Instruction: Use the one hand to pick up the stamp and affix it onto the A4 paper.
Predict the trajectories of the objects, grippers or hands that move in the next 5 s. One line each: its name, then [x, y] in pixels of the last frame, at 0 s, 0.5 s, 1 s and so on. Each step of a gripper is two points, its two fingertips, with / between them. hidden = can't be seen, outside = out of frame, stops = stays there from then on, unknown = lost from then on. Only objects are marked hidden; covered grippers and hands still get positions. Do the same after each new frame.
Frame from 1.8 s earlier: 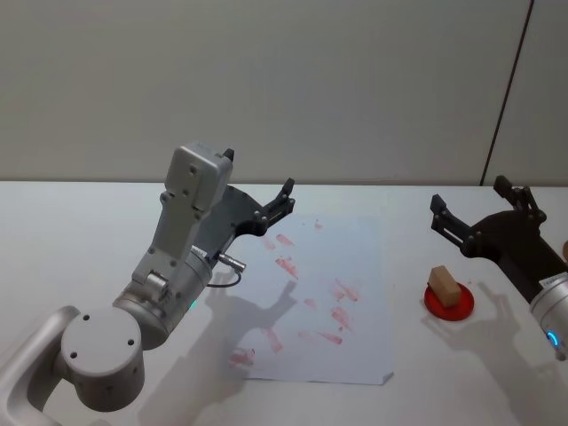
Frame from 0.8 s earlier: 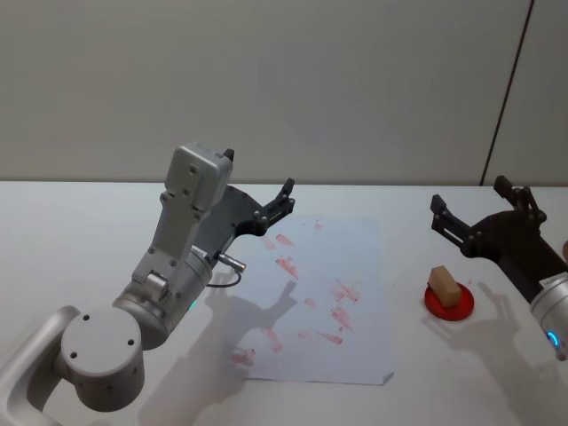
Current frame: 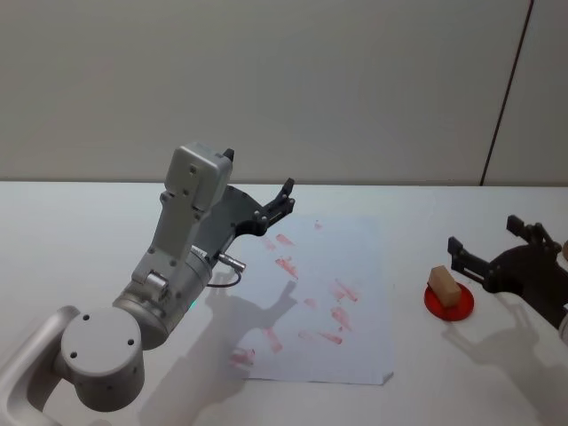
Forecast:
wooden block stamp: [445, 287] [445, 287] [445, 287] [445, 287] [445, 286] [445, 286] [447, 286] [456, 290] [451, 281] [432, 261] [382, 218]
robot's right gripper: [451, 246]/[506, 224] [439, 279]/[491, 257] [429, 292]/[479, 271] [423, 303]/[473, 282] [423, 303]/[469, 284] [432, 299]/[457, 288] [440, 297]/[451, 292] [449, 303]/[460, 298] [456, 307]/[468, 304] [426, 272]/[438, 268] [377, 232]/[388, 228]

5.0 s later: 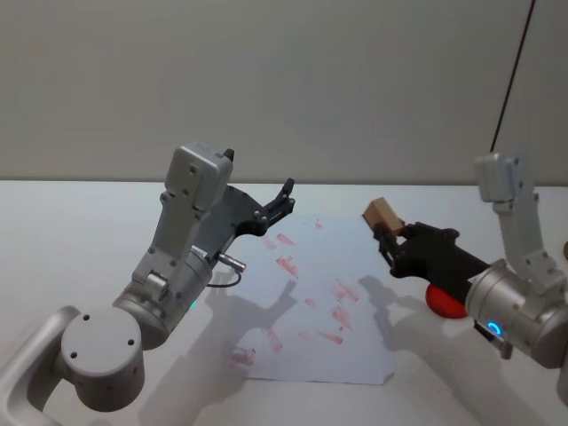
wooden block stamp: [382, 218] [371, 255] [359, 292] [352, 317] [352, 322] [355, 305] [369, 263] [406, 250] [455, 256] [464, 269] [460, 276]
robot's right gripper: [377, 232]/[388, 228] [354, 267]/[364, 260] [353, 312]/[362, 304] [349, 336]/[358, 328] [352, 345]/[361, 337] [354, 332]/[363, 325] [360, 269]/[370, 263] [402, 267]/[413, 261] [449, 270]/[460, 265] [459, 283]/[470, 278] [458, 293]/[473, 286]

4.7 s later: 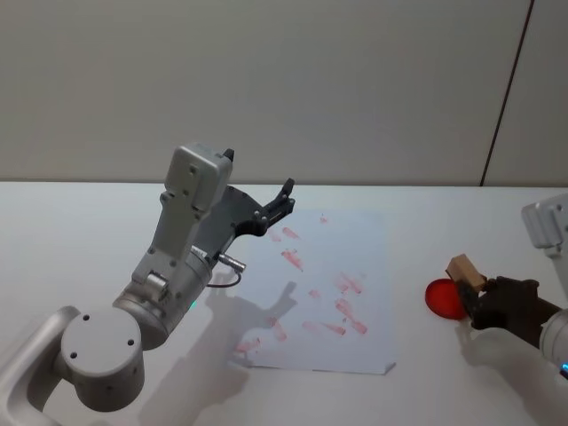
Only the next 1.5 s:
wooden block stamp: [466, 274] [456, 278] [452, 273] [450, 271]
robot's right gripper: [460, 288]/[471, 283] [452, 296]/[478, 285] [442, 303]/[488, 282] [441, 304]/[490, 282]

